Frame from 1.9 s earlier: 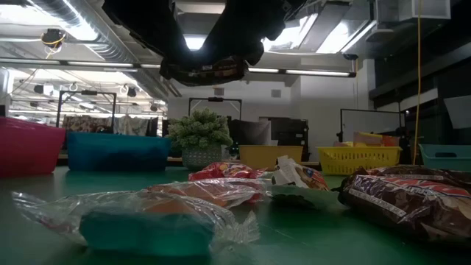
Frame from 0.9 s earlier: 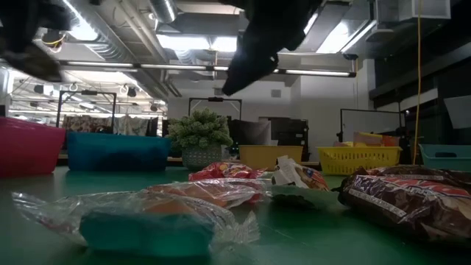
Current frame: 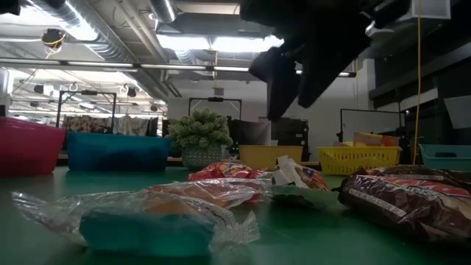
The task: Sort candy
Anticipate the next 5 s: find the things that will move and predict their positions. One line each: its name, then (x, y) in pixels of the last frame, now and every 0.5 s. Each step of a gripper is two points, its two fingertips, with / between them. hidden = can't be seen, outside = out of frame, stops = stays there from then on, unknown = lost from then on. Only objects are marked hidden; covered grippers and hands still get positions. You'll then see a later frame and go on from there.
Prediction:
white PayDay candy bar: (298, 179) (298, 179) (287, 173) (276, 150) (261, 127) (229, 100) (197, 73) (170, 52) (163, 54) (157, 56) hidden
small red candy packet: (224, 173) (224, 173) (222, 173) (213, 172) (206, 172) stops
robot's left gripper: outside outside (3, 44)/outside (14, 44)/(11, 34) (81, 25)/(78, 8) (114, 23)/(104, 7) (154, 27)/(150, 19) (151, 28)/(146, 20) (149, 25)/(149, 25) (146, 27)/(146, 27) (67, 35)/(67, 35)
robot's right gripper: (304, 104)/(275, 118) (324, 100)/(275, 105) (325, 194)/(279, 182) (317, 196)/(296, 190) (281, 129)/(273, 128) (217, 85)/(215, 89) (192, 67)/(192, 73) (180, 57)/(180, 63) (181, 57)/(181, 64) (185, 58)/(185, 76) (270, 98)/(257, 111)

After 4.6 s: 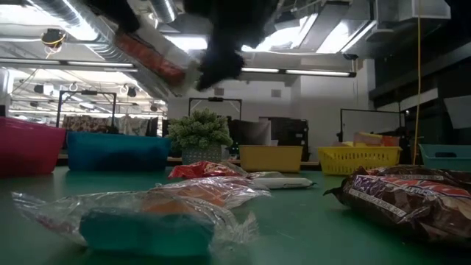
white and orange candy bar: (377, 177) (377, 177) (377, 177) (377, 177) (377, 177) (377, 177) (377, 177) (368, 177) (338, 152) (254, 102) (149, 35)
robot's left gripper: (136, 28)/(136, 28) (40, 43)/(40, 43) outside outside outside (17, 51)/(17, 45) (17, 50)/(17, 44) (45, 48)/(46, 42) (86, 31)/(87, 20) (119, 0)/outside outside
robot's right gripper: (204, 69)/(202, 87) (273, 98)/(260, 111) (345, 132)/(317, 142) (389, 158)/(356, 167) (409, 152)/(369, 161) (389, 157)/(350, 164) (403, 192)/(361, 195) (384, 193)/(367, 194) (345, 159)/(330, 160) (253, 113)/(247, 111) (139, 24)/(141, 26)

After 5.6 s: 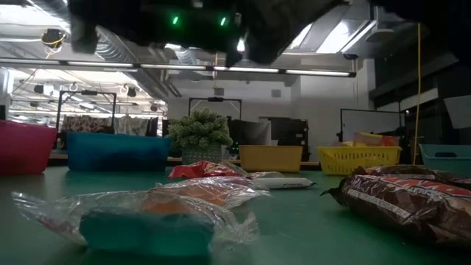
white and orange candy bar: (84, 21) (43, 44) (32, 64) hidden hidden hidden hidden hidden hidden hidden hidden
small red candy packet: (206, 172) (206, 172) (206, 172) (206, 172) (206, 172) (206, 172) (206, 172) (208, 172) (227, 159) (266, 129) (304, 98)
robot's left gripper: outside outside outside outside outside outside (154, 67)/(151, 48) (178, 156)/(182, 156) (186, 182)/(192, 185) (205, 177)/(205, 177) (279, 125)/(279, 125)
robot's right gripper: (79, 5)/(87, 10) (37, 34)/(47, 39) (27, 51)/(42, 56) (25, 74)/(57, 81) (117, 71)/(126, 72) (253, 47)/(240, 56) (367, 46)/(339, 55) (396, 60)/(367, 70) (386, 87)/(358, 95) (372, 74)/(346, 85) (362, 51)/(329, 65)

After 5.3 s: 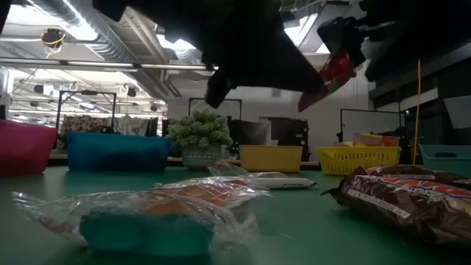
small red candy packet: (327, 80) (359, 83) (390, 86) (421, 88) (456, 106) (469, 143) hidden hidden hidden hidden hidden
red candy in clear wrapper: (217, 190) (217, 190) (217, 190) (217, 190) (217, 190) (217, 190) (215, 190) (205, 189) (195, 188) (192, 186) (203, 178)
robot's left gripper: (317, 85)/(317, 85) (323, 75)/(323, 75) (319, 81)/(325, 74) (317, 84)/(329, 70) (317, 84)/(328, 71) (321, 82)/(332, 66) (245, 165)/(252, 152) (220, 176)/(224, 170) (190, 190)/(187, 193) (196, 189)/(196, 193) (209, 185)/(210, 186)
robot's right gripper: (363, 78)/(325, 82) (345, 81)/(329, 82) (349, 84)/(348, 84) (424, 92)/(423, 92) outside outside outside outside/(461, 112) outside/(459, 112) outside/(455, 112) outside/(450, 112)

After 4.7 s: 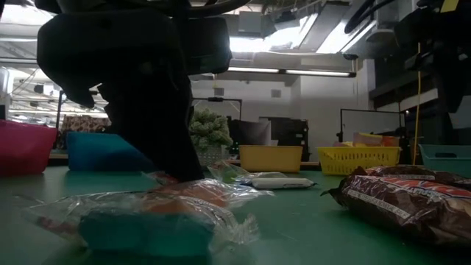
red candy in clear wrapper: (193, 185) (210, 173) (280, 128) (283, 112) (259, 123) (260, 127) hidden hidden hidden hidden hidden
robot's left gripper: (199, 189)/(198, 191) (226, 177)/(228, 177) (295, 130)/(300, 127) (287, 110)/(291, 109) (263, 119)/(266, 118) (262, 119)/(267, 118) (265, 118)/(274, 115) (283, 105)/(292, 103) (297, 99)/(306, 95) (307, 93)/(317, 88) (311, 91)/(321, 86)
robot's right gripper: outside/(452, 112) outside/(449, 111) outside/(443, 110) (457, 106)/(432, 110) (434, 94)/(411, 102) (426, 88)/(404, 98) (422, 79)/(399, 92) (445, 10)/(402, 46) outside outside outside

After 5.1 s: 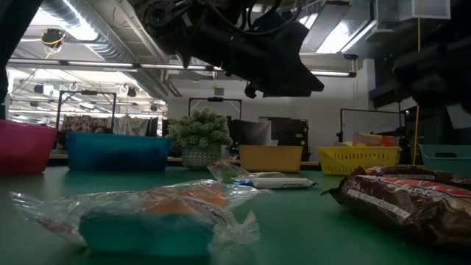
long red candy packet: hidden hidden (443, 183) (432, 127) (436, 54) (449, 83) (456, 101) hidden hidden hidden hidden
brown chocolate PayDay bar: (411, 206) (402, 209) (394, 213) (389, 214) stops
robot's left gripper: (311, 91)/(321, 86) (311, 91)/(321, 86) (311, 89)/(321, 84) (305, 74)/(313, 68) (293, 81)/(302, 72) (279, 99)/(288, 90) (257, 119)/(265, 113) (227, 139)/(236, 135) (225, 158)/(234, 157) (218, 177)/(226, 179) (224, 177)/(224, 177)

